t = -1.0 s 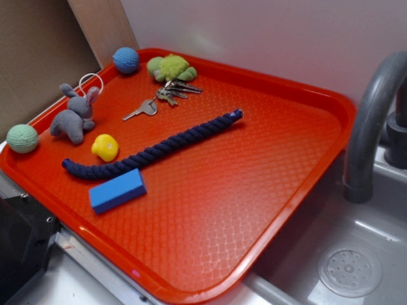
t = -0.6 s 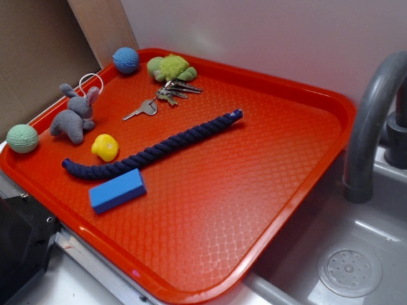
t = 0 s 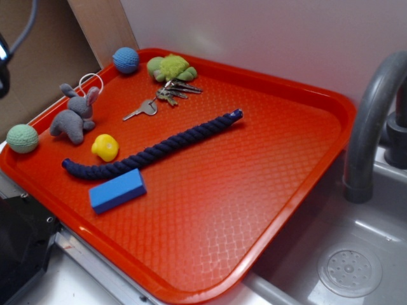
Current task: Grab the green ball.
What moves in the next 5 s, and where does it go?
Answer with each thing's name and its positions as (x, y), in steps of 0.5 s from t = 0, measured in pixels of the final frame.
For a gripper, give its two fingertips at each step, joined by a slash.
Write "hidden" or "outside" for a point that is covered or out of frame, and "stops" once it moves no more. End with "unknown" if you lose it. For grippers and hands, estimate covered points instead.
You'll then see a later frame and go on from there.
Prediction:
green ball: (23, 139) (23, 139) (23, 139) (21, 141) (17, 149) (29, 152) (41, 154) (36, 151) (31, 151) (33, 151) (34, 147)
robot's right gripper: (5, 61)/(9, 83) (9, 107)/(17, 133) (14, 84)/(31, 112) (13, 84)/(31, 113) outside/(3, 159) outside outside outside (10, 112)/(19, 139) (30, 132)/(39, 159) (36, 135)/(45, 163)

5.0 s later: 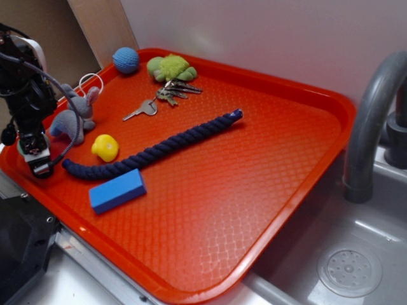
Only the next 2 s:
green ball: (34, 147) (30, 144) (25, 145) (24, 107) (57, 20)
robot's right gripper: (36, 135)/(45, 163) (29, 126)/(39, 153) (24, 133)/(32, 154) (24, 108)/(36, 123) (55, 23)/(78, 28)

